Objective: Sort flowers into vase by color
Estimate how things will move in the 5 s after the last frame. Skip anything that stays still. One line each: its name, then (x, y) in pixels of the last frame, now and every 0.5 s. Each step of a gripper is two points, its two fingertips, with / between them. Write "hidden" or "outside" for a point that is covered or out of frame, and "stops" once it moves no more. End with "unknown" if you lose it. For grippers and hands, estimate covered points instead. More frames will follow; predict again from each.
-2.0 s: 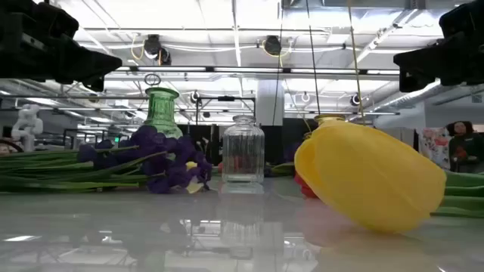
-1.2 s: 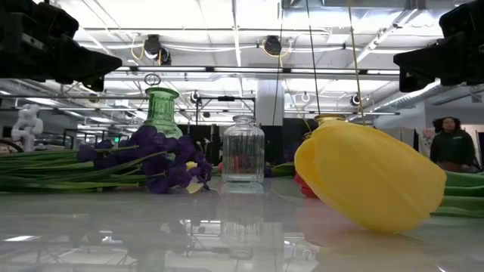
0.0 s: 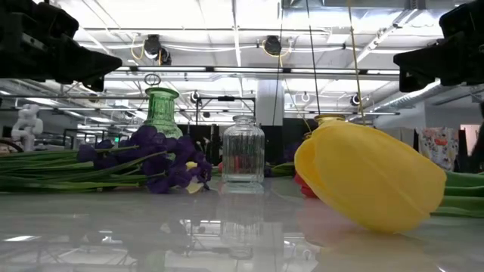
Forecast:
robot's left gripper: (120, 65)/(119, 64) (120, 65)/(119, 64) (122, 58)/(121, 57) (123, 63)/(122, 62) (122, 43)/(121, 42) outside outside outside outside (177, 51)/(181, 49) (145, 95)/(150, 93)
robot's right gripper: (396, 59)/(396, 59) (396, 59)/(396, 59) (396, 59)/(396, 59) (396, 59)/(396, 59) (396, 59)/(396, 59) (396, 59)/(396, 59) (396, 59)/(396, 59) (392, 24)/(392, 24) (359, 19)/(359, 19) (345, 39)/(345, 39) (343, 42)/(343, 42)

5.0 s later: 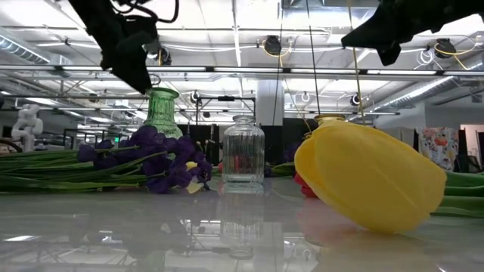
small yellow tulip: (155, 171) (155, 171) (155, 171) (155, 171) (155, 171) (160, 146) (169, 104) (184, 29) (182, 10) (185, 2) (190, 2)
robot's left gripper: (145, 95)/(150, 93) (135, 140)/(141, 139) (129, 157)/(133, 158) (126, 166)/(130, 168) (128, 172)/(131, 176) (130, 172)/(130, 172) (148, 124)/(149, 124) (185, 29)/(185, 29) outside outside outside
robot's right gripper: (343, 42)/(343, 42) (343, 43)/(343, 43) (343, 44)/(343, 44) (343, 43)/(343, 43) (343, 44)/(343, 44) (343, 43)/(343, 43) (343, 43)/(343, 43) (312, 5)/(312, 5) outside outside outside

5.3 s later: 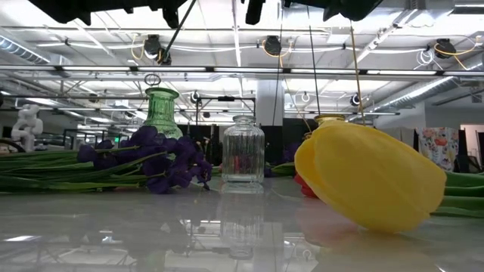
small yellow tulip: (193, 2) hidden hidden (340, 2) (322, 5) (318, 13) (324, 24) (330, 35) (329, 47) (324, 55) (323, 70)
robot's left gripper: outside outside (206, 13)/outside (210, 16)/outside outside outside (289, 4)/outside (287, 9)/outside (284, 16)/outside (284, 16)/outside (281, 23)/(287, 3)
robot's right gripper: outside outside outside outside outside outside outside (333, 4)/(333, 4) (322, 25)/(322, 26) (316, 47)/(316, 48) (315, 52)/(315, 62)

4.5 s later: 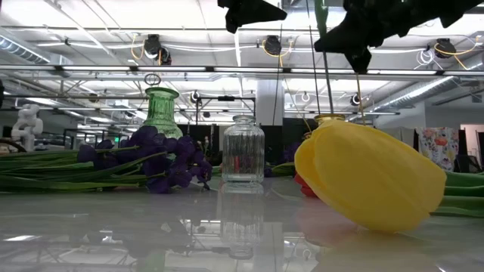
small yellow tulip: (324, 55) (323, 70) (324, 76) (326, 83) (326, 85) (325, 84) (322, 84) (325, 85) (325, 79) (329, 84) (328, 86)
small yellow tulip: hidden hidden hidden hidden hidden hidden hidden hidden (346, 144) (338, 117) (348, 76)
robot's left gripper: (284, 16)/outside (281, 23)/(287, 3) stops
robot's right gripper: (316, 47)/(316, 48) (315, 52)/(315, 62) (333, 46)/(333, 72) (364, 90)/(377, 100) (354, 135)/(369, 136) (360, 162)/(375, 163) (355, 174)/(366, 173) (358, 177)/(360, 176) (350, 155)/(351, 155) (328, 114)/(328, 114) (338, 76)/(338, 76)

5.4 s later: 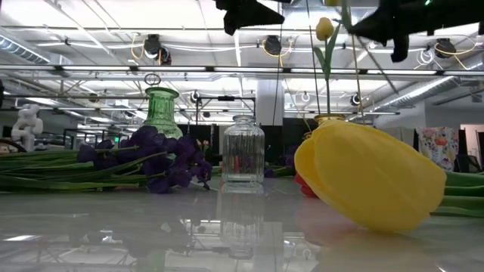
small yellow tulip: (360, 41) (380, 2) (374, 2) (352, 2) (339, 2) (331, 2) (330, 2) (302, 17) (305, 38) (305, 57) (304, 72)
robot's left gripper: (282, 20)/outside outside outside outside outside outside outside (301, 7)/(301, 6) (307, 36)/(308, 36) (310, 55)/(311, 54) (307, 75)/(313, 67)
robot's right gripper: (349, 29)/(349, 29) outside outside outside outside outside outside outside stops

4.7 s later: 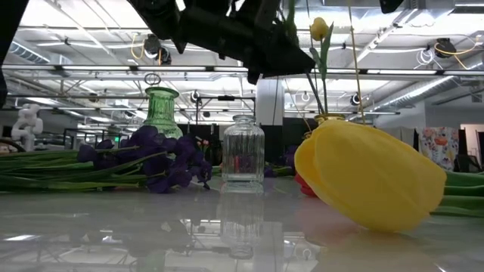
small yellow tulip: (305, 65) (303, 77) stops
red tulip: (401, 186) (401, 186) (401, 186) (401, 186) (401, 186) (401, 186) (402, 185) (398, 116) (446, 2) hidden (310, 2)
robot's left gripper: (309, 67)/(312, 63) (304, 81)/(312, 70) (272, 89)/(279, 77) (239, 57)/(244, 40) (235, 40)/(240, 16) (235, 18)/outside (235, 14)/outside (236, 13)/outside outside outside outside
robot's right gripper: outside outside outside outside outside/(466, 68) (481, 149)/(447, 155) (461, 182)/(443, 181) (440, 160)/(438, 160) outside outside outside

